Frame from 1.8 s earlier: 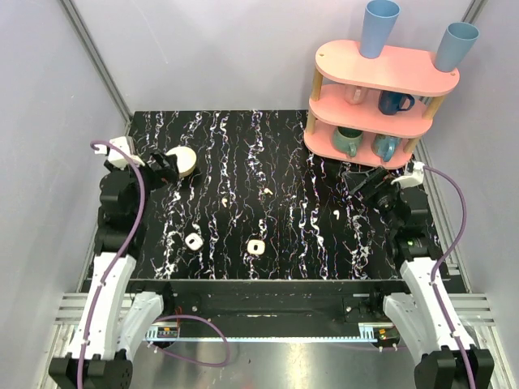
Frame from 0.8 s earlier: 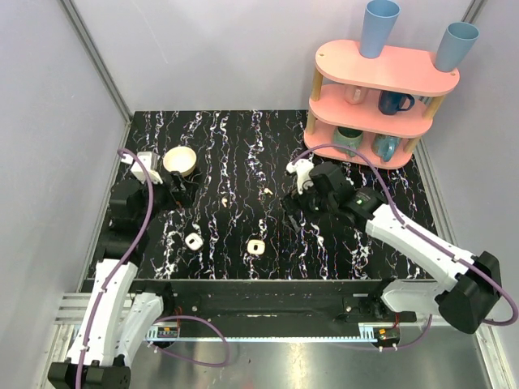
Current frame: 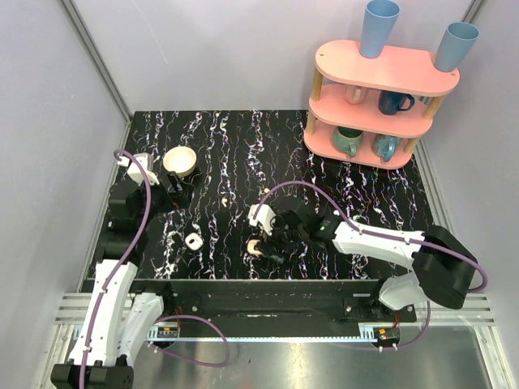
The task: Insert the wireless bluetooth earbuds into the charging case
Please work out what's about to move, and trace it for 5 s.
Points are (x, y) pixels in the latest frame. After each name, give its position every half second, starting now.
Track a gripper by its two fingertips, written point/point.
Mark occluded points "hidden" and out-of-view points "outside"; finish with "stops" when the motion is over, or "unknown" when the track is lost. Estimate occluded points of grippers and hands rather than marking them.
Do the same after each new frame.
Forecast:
beige charging case: (255, 247) (255, 247) (255, 247) (255, 247) (255, 247) (255, 247) (255, 244) hidden hidden (250, 208) (248, 209)
left gripper: (193, 186)/(183, 207) (192, 186)/(182, 207) (190, 186)/(180, 207) (190, 186)/(180, 207) (190, 186)/(180, 207) (189, 186)/(179, 207) (189, 186)/(181, 207) (202, 190)/(190, 211) (219, 196)/(202, 215) (234, 205)/(215, 218) (244, 209)/(232, 216)
right gripper: (281, 261)/(259, 240) (271, 259)/(256, 240) (263, 259)/(254, 240) (261, 258)/(254, 239) (260, 257)/(254, 239) (259, 256)/(254, 240) (258, 253)/(253, 237) (259, 238)/(255, 223) (256, 223)/(257, 209) (251, 216)/(256, 203) (250, 216)/(255, 204)

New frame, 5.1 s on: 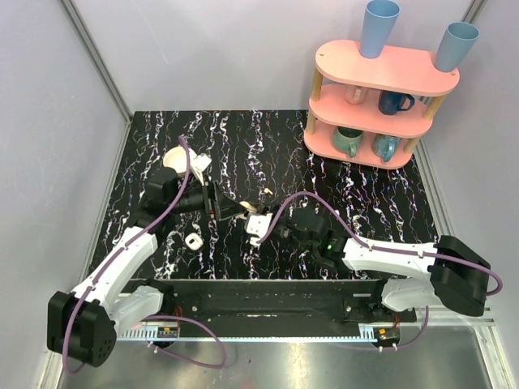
beige charging case: (247, 209) (247, 208) (247, 208) (247, 207) (247, 207) (242, 205) (241, 209) (235, 208) (230, 204) stops
left gripper: (247, 209)/(237, 216) (247, 210)/(240, 215) (247, 211)/(241, 214) (247, 211)/(243, 214) (247, 211)/(243, 214) (241, 207)/(242, 212) (238, 209)/(242, 216) (232, 208)/(237, 215) (226, 205)/(232, 212) stops
right gripper: (250, 216)/(255, 204) (250, 216)/(255, 204) (250, 216)/(255, 204) (250, 216)/(255, 204) (250, 216)/(255, 204) (251, 217)/(267, 191) (268, 205)/(272, 179) (275, 207)/(259, 190) (262, 214)/(245, 204) (253, 211)/(242, 202) (247, 212)/(241, 203)

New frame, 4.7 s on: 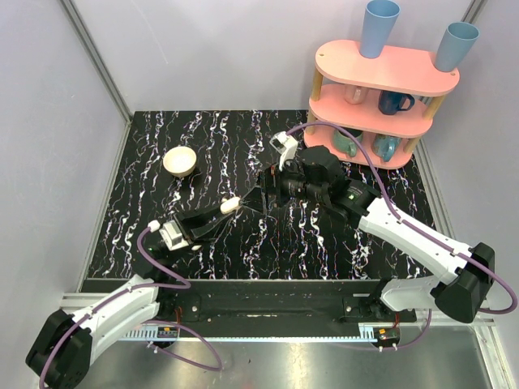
beige charging case: (230, 206) (232, 207) (232, 209) (231, 210) (231, 211) (232, 213) (231, 213) (228, 211) (224, 213) stops
left gripper: (226, 206)/(233, 213) (228, 207)/(234, 215) (228, 209)/(234, 216) (227, 211)/(234, 217) (228, 212)/(234, 219) (228, 214)/(236, 221) (227, 215)/(234, 222) (224, 214)/(232, 221) (220, 216)/(229, 223) stops
right gripper: (250, 210)/(242, 201) (245, 214)/(241, 204) (240, 217)/(238, 207) (237, 216)/(235, 209) (235, 213)/(232, 207) (233, 208)/(229, 202) (233, 206)/(229, 200) (243, 193)/(236, 184) (272, 183)/(262, 175) (277, 185)/(267, 177) (275, 188)/(265, 180)

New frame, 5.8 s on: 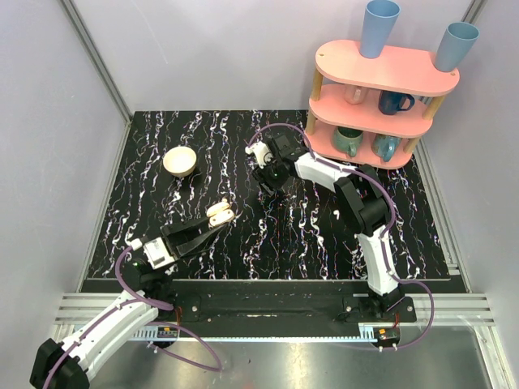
right gripper: (272, 194)/(264, 190) (272, 194)/(264, 190) (272, 194)/(264, 190) (272, 193)/(265, 190) (271, 193)/(266, 190) (271, 193)/(267, 190) (271, 192)/(267, 190) (271, 192)/(267, 189) (271, 190)/(267, 187) (273, 182)/(269, 179) (261, 174)/(261, 170)

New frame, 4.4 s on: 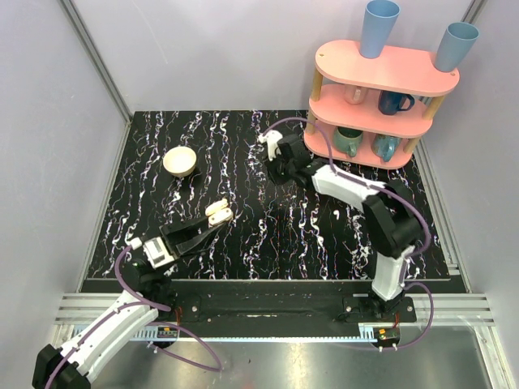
beige charging case: (219, 213) (220, 210) (222, 206) (221, 204) (220, 203) stops
beige earbud: hidden hidden (251, 163) (242, 174) (231, 189) (226, 195) (222, 198) (221, 199) stops
left gripper: (216, 216)/(225, 223) (217, 213)/(226, 220) (218, 210)/(227, 217) (217, 208)/(226, 215) (217, 207)/(225, 213) stops
right gripper: (275, 183)/(270, 180) (263, 175)/(263, 171) (251, 167)/(255, 162) (240, 177)/(245, 172) (229, 192)/(234, 186) (224, 197)/(228, 192) (220, 200)/(224, 195) (219, 201)/(223, 196) stops

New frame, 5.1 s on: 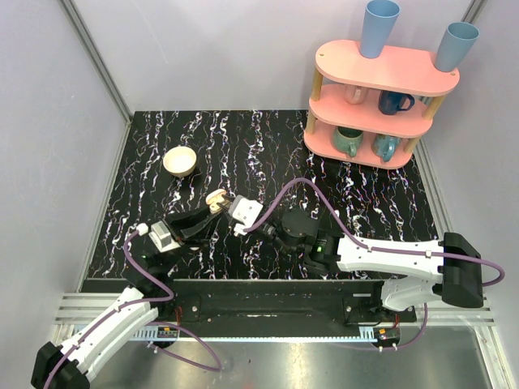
beige charging case: (217, 200) (217, 200) (217, 199) (214, 198) (210, 196) (205, 195) (202, 200) (194, 196) stops
beige earbud: (220, 203) (219, 203) (219, 203) (224, 208) (239, 253) (221, 257) stops
left gripper: (214, 205)/(222, 211) (214, 205)/(222, 211) (213, 204)/(221, 211) (210, 203)/(219, 209) (207, 202)/(216, 206) (202, 200)/(212, 204) (199, 205)/(209, 210) (191, 202)/(202, 205) stops
right gripper: (218, 204)/(222, 200) (218, 204)/(222, 200) (217, 204)/(221, 200) (220, 204)/(229, 193) (232, 212)/(249, 183) (280, 208)/(273, 184) (252, 227)/(245, 209) (229, 255)/(219, 246) (227, 257)/(217, 252) stops

